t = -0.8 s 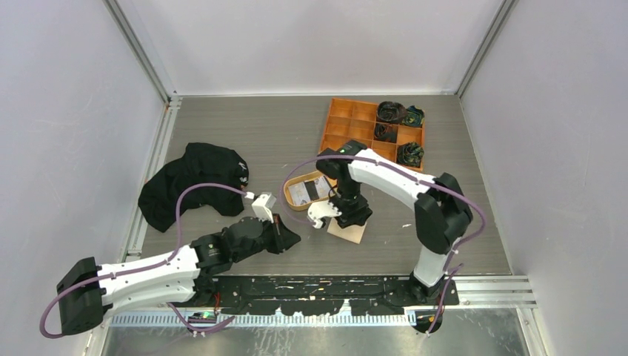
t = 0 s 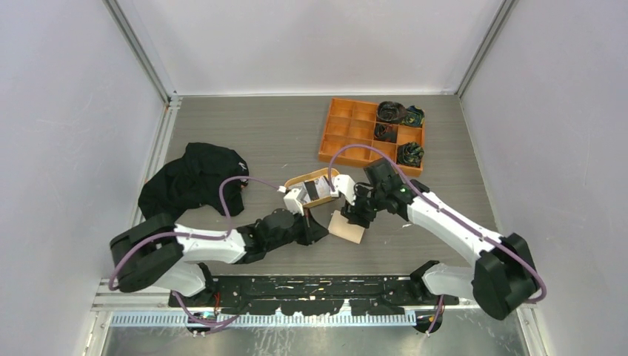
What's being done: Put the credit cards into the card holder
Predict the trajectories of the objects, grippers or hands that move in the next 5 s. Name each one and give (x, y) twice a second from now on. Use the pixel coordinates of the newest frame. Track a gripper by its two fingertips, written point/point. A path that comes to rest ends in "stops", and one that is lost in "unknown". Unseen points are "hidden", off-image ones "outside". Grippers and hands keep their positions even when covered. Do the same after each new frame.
robot's left gripper: (327, 230)/(328, 230) (339, 224)/(339, 224) stops
robot's right gripper: (349, 221)/(352, 205) (346, 221)/(350, 208) (348, 212)/(349, 210) (349, 207)/(350, 204) (347, 212)/(351, 206) (349, 212)/(351, 208) (350, 209)/(351, 208) (351, 210)/(352, 208) (352, 209)/(352, 209) (352, 216)/(352, 215) (352, 221)/(352, 221)

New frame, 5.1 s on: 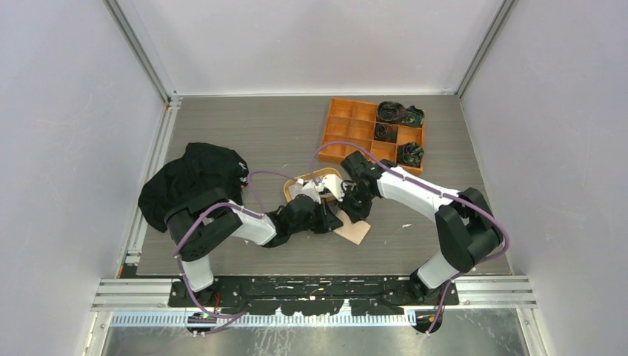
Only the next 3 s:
robot's left gripper: (342, 223)/(342, 223) (342, 223)/(342, 223) (342, 223)/(342, 223) (341, 223)/(342, 223) (341, 223)/(342, 223) (340, 222)/(341, 222) (313, 202)/(332, 209)
robot's right gripper: (353, 221)/(353, 221) (353, 222)/(353, 222) (352, 224)/(352, 224) (353, 224)/(353, 224) (352, 225)/(352, 225) (348, 231)/(353, 220) (374, 173)/(400, 155)

